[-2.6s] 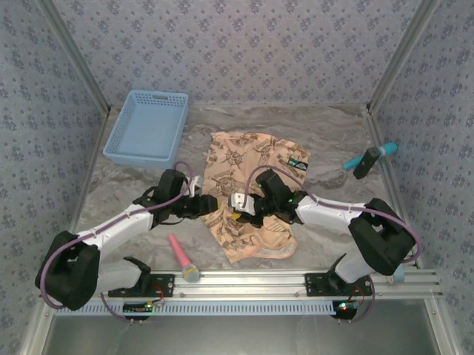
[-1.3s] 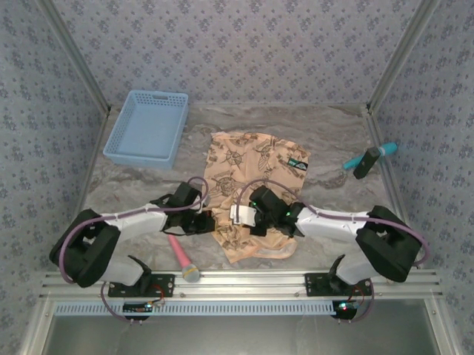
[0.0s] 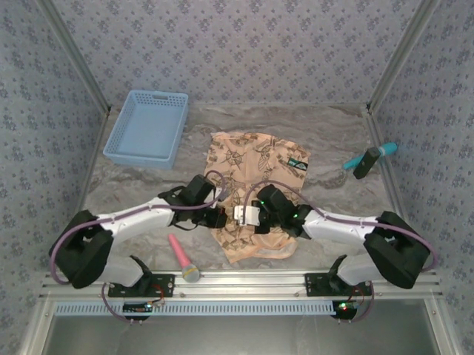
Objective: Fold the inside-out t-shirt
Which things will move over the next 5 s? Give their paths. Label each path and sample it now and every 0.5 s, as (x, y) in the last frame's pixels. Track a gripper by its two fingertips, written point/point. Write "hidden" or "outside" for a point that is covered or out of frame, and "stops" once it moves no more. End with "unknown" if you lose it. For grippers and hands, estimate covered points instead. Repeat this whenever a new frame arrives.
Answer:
robot's left gripper: (226, 222)/(226, 222) (223, 217)/(228, 219) (219, 218)/(229, 219) (220, 210)/(231, 212) (224, 228)/(227, 229) (213, 218)/(225, 217) (218, 203)/(230, 202) (224, 204)/(224, 204) (223, 199)/(224, 199) (208, 198)/(220, 196) (213, 220)/(224, 220)
robot's right gripper: (244, 218)/(244, 217) (254, 211)/(254, 210) (249, 215)/(250, 209) (247, 216)/(248, 209) (252, 209)/(253, 204) (245, 207)/(247, 198) (229, 238)/(226, 228) (225, 240)/(224, 240) (221, 252)/(221, 252) (229, 231)/(227, 217) (262, 177)/(287, 165)

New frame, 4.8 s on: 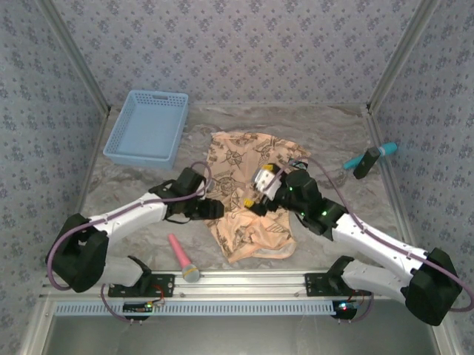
peach printed t-shirt: (253, 192) (253, 192) (253, 192) (253, 192) (256, 185) (259, 176) (260, 179) (261, 180) (266, 167) (274, 156) (281, 151)
robot's left gripper: (210, 214)/(222, 213) (212, 209)/(224, 210) (237, 227)/(246, 239) (239, 249)/(241, 266) (247, 243)/(247, 243) (253, 187)/(255, 201) (258, 210)/(262, 225) (265, 209)/(265, 209) (274, 179)/(275, 179) (256, 99)/(256, 100) (271, 120)/(271, 121)
robot's right gripper: (245, 198)/(260, 172) (271, 192)/(294, 189) (278, 237)/(290, 240) (287, 227)/(288, 227) (296, 213)/(297, 213) (308, 168)/(308, 168) (307, 189)/(308, 190) (314, 189)/(314, 190) (320, 171)/(321, 171) (335, 92)/(335, 93) (369, 96)/(370, 96)

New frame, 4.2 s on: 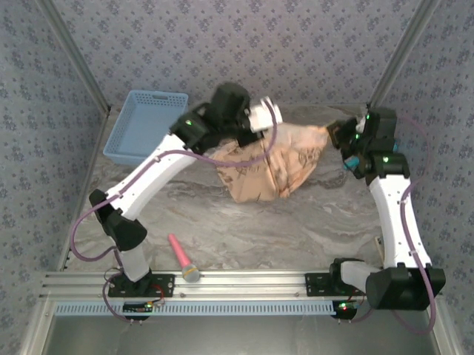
peach printed t-shirt: (270, 159) (277, 154) (284, 149) (291, 143) (233, 158) (221, 164) (223, 165) (230, 160) (251, 164) (258, 144) (259, 141)
robot's left gripper: (265, 124)/(265, 124) (266, 123)/(266, 124) (273, 111)/(273, 111) (247, 164)/(247, 165) (261, 237)/(267, 246) (187, 183)/(203, 184) (170, 207)/(183, 203) (197, 195)/(197, 194) (229, 135)/(229, 135) (244, 84)/(244, 84) (236, 40)/(236, 40)
robot's right gripper: (328, 129)/(328, 129) (350, 98)/(350, 98) (360, 84)/(360, 85) (250, 89)/(251, 89) (197, 195)/(208, 198) (238, 199)/(252, 204) (218, 208)/(227, 210) (245, 199)/(246, 199) (302, 138)/(302, 138) (315, 74)/(315, 74) (310, 27)/(311, 27)

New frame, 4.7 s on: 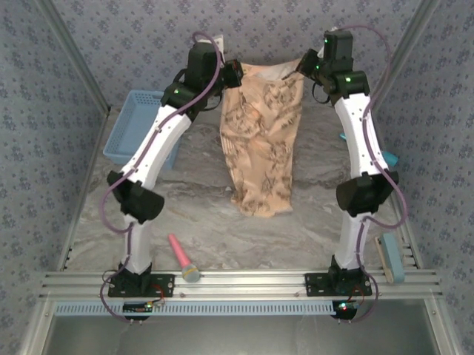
peach printed t-shirt: (261, 135) (257, 145) (253, 154) (249, 163) (247, 177) (245, 187) (244, 187) (244, 187) (249, 193) (254, 201) (254, 201)
robot's left gripper: (239, 68)/(239, 68) (234, 54)/(235, 54) (214, 212)/(230, 213) (221, 177)/(241, 178) (233, 189)/(233, 189) (208, 217)/(223, 219) (242, 186)/(260, 197) (252, 180)/(267, 193) (268, 192)/(268, 193) (266, 199)/(266, 199) (266, 196)/(266, 196)
robot's right gripper: (305, 61)/(305, 61) (308, 46)/(308, 46) (283, 213)/(296, 214) (266, 184)/(280, 185) (284, 177)/(285, 177) (290, 201)/(291, 201) (285, 195)/(285, 195) (288, 186)/(288, 186) (295, 192)/(295, 192) (285, 190)/(295, 191) (270, 203)/(278, 206)

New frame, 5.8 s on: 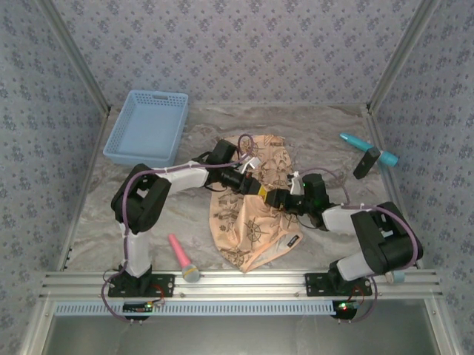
robot's left gripper: (264, 194)/(264, 194) (246, 192)/(248, 192) (243, 192)/(249, 192) (246, 194)/(249, 194) (242, 190)/(248, 189) (234, 195)/(241, 194) (249, 196)/(257, 200) (257, 197)/(258, 198) (260, 198)/(261, 198) (248, 202)/(254, 203) (244, 206)/(254, 214)
robot's right gripper: (263, 198)/(269, 201) (259, 199)/(261, 200) (257, 194)/(262, 195) (254, 199)/(254, 199) (248, 198)/(251, 196) (254, 201)/(260, 199) (268, 201)/(268, 201) (269, 200)/(275, 201) (273, 197)/(274, 197) (279, 194)/(280, 194) (278, 195)/(278, 195)

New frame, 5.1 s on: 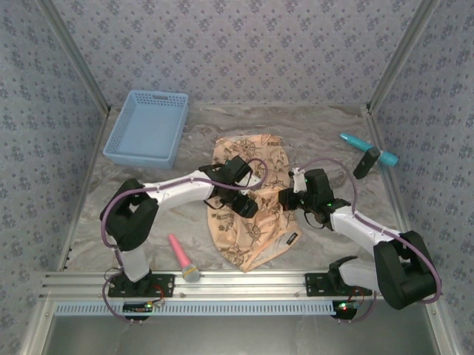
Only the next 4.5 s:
robot's left gripper: (242, 206)/(253, 213) (255, 202)/(262, 207) (261, 208)/(262, 208) (259, 209)/(259, 209) (257, 212)/(257, 212) (250, 202)/(250, 203) (232, 191)/(240, 193) (226, 193)/(237, 196) (236, 189)/(241, 191) (249, 190)/(250, 190)
robot's right gripper: (278, 195)/(278, 195) (279, 196)/(279, 196) (283, 195)/(283, 195) (269, 199)/(275, 194) (262, 213)/(264, 205) (264, 205)/(264, 205) (251, 202)/(251, 201) (250, 202)/(252, 195) (248, 194)/(251, 185) (244, 197)/(247, 188)

